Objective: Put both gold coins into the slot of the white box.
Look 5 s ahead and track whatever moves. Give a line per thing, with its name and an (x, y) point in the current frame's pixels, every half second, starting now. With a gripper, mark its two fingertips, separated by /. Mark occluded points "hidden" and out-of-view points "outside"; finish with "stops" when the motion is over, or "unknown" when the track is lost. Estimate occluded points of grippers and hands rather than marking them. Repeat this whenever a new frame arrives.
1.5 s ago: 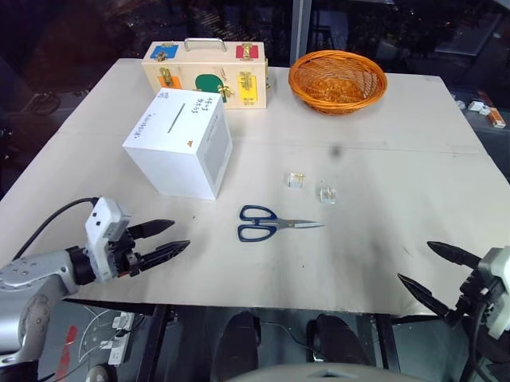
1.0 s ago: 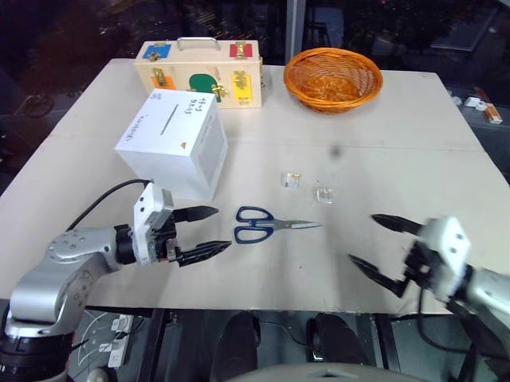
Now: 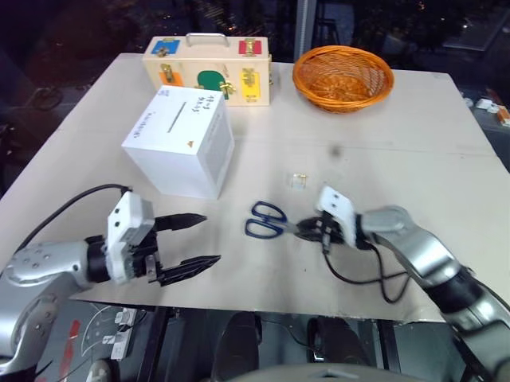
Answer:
blue-handled scissors: (280, 225) (351, 224) (422, 223) (441, 225) stops
gold coin: hidden hidden (328, 193) (328, 193) (328, 193) (328, 193) (324, 186) (318, 174) (312, 177) (307, 182) (308, 182)
left gripper: (207, 218)/(221, 256) (233, 210)/(247, 249) (259, 201)/(274, 242) (249, 199)/(267, 236) (254, 195)/(275, 234) (250, 196)/(271, 233) (256, 190)/(273, 222) (274, 178)/(283, 195) (295, 170)/(298, 179) (304, 173)/(305, 181) (301, 176)/(304, 189)
right gripper: (296, 225)/(294, 233) (351, 222)/(348, 227) (407, 219)/(401, 220) (335, 185)/(329, 187) (335, 185)/(321, 193) (334, 189)/(325, 195) (326, 184)/(322, 196) (321, 171)/(316, 175) (317, 171)/(310, 177) (311, 176)/(304, 183) (313, 175)/(306, 183)

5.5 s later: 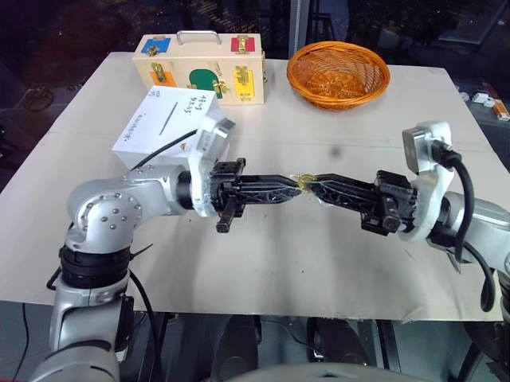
gold coin: (307, 183) (306, 184) (302, 190) (301, 192) (304, 191) (304, 189) (300, 192) (298, 192) (298, 192) (299, 189) (301, 185)
left gripper: (300, 185)/(302, 190) (293, 184)/(294, 188) (292, 190)/(292, 193) (311, 177)/(312, 181) (300, 184)/(301, 188) (295, 191)/(296, 195) (293, 192)/(296, 197) (293, 192)/(298, 199) (293, 191)/(300, 198) (295, 189)/(302, 196) (298, 187)/(305, 194)
right gripper: (312, 176)/(305, 184) (312, 177)/(305, 185) (308, 183)/(300, 190) (307, 184)/(299, 191) (309, 185)/(303, 193) (310, 182)/(303, 190) (306, 184)/(299, 192) (304, 185)/(296, 192) (304, 185)/(296, 192) (305, 182)/(297, 189) (307, 178)/(299, 186)

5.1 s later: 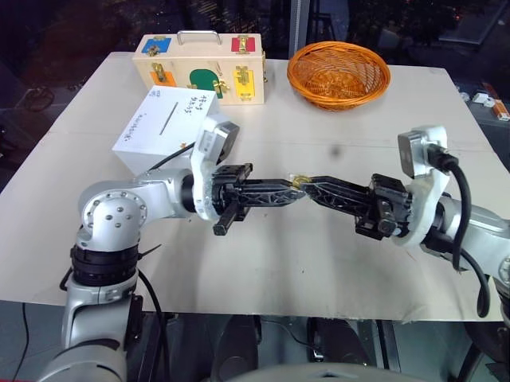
gold coin: (301, 185) (310, 174) (305, 182) (310, 182) (305, 192) (304, 192) (302, 188) (299, 184) (300, 180) (276, 142) (221, 96)
left gripper: (298, 186)/(305, 193) (307, 176)/(314, 184) (306, 174)/(308, 191) (306, 177)/(308, 188) (297, 180)/(297, 186) (293, 182)/(292, 196) (299, 174)/(298, 187) (294, 176)/(295, 182) (294, 174)/(295, 178) (270, 138)/(272, 142) (217, 93)/(218, 96)
right gripper: (308, 177)/(300, 185) (316, 168)/(308, 175) (312, 177)/(304, 184) (316, 176)/(308, 184) (311, 185)/(303, 192) (310, 185)/(302, 192) (307, 181)/(299, 189) (306, 177)/(298, 185) (309, 171)/(298, 189) (319, 157)/(303, 190) (329, 144)/(312, 185)

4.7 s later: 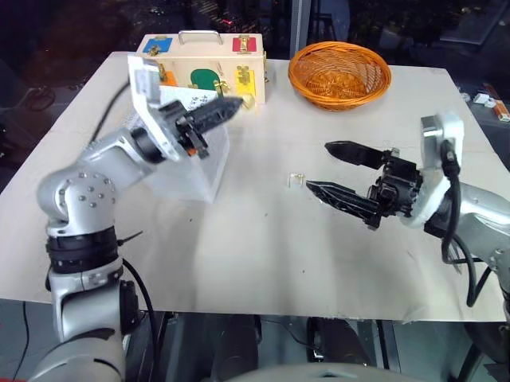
gold coin: (247, 101) (203, 92) (172, 100) (164, 111) (165, 113) hidden hidden hidden hidden hidden hidden
left gripper: (241, 99)/(243, 102) (200, 89)/(202, 92) (169, 96)/(171, 99) (161, 105)/(162, 109) (164, 107)/(165, 110) (172, 86)/(175, 90) (227, 143)/(240, 162) (231, 176)/(247, 197) (227, 182)/(244, 203) stops
right gripper: (324, 145)/(306, 183) (333, 143)/(316, 186) (334, 120)/(317, 170) (331, 108)/(316, 158) (330, 112)/(317, 161) (333, 125)/(318, 170) (332, 164)/(313, 185) (316, 166)/(302, 179) (307, 169)/(296, 182) (304, 170)/(296, 180) (301, 171)/(298, 174)

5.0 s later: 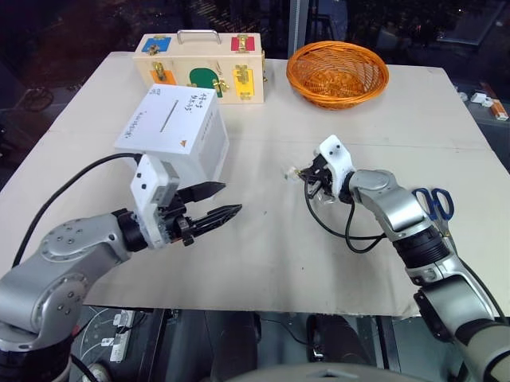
gold coin: (296, 172) (296, 172) (296, 173) (296, 173) (297, 172) (297, 171) (290, 155) (285, 151) (287, 153) (245, 123) (191, 105)
left gripper: (226, 185)/(242, 206) (245, 166)/(256, 181) (250, 157)/(257, 166) (244, 171)/(252, 182) (241, 173)/(250, 184) (239, 172)/(248, 183) (265, 153)/(270, 162) (279, 146)/(282, 152) (281, 151)/(283, 156) (239, 124)/(241, 127) (188, 104)/(190, 108)
right gripper: (301, 171)/(298, 174) (299, 162)/(296, 165) (307, 166)/(304, 171) (305, 170)/(300, 176) (303, 170)/(298, 175) (300, 170)/(297, 174) (293, 153)/(288, 158) (290, 148)/(284, 154) (293, 147)/(282, 160) (304, 133)/(289, 166) (314, 116)/(299, 163)

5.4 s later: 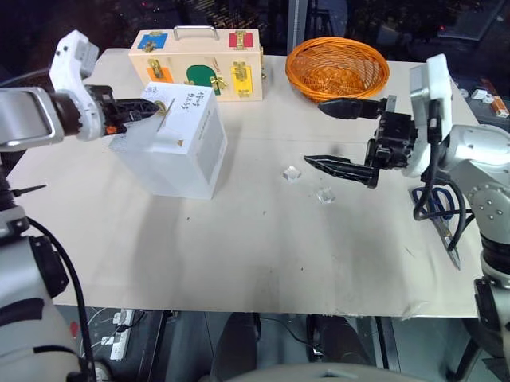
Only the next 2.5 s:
left gripper: (157, 106)/(159, 109) (159, 110)/(160, 113) (163, 111)/(166, 116) (185, 91)/(193, 98) (222, 113)/(237, 127) (226, 192)/(245, 213)
right gripper: (318, 106)/(304, 158) (317, 111)/(302, 163) (317, 115)/(303, 167) (327, 122)/(310, 170) (365, 162)/(341, 199) (399, 213)/(372, 243)

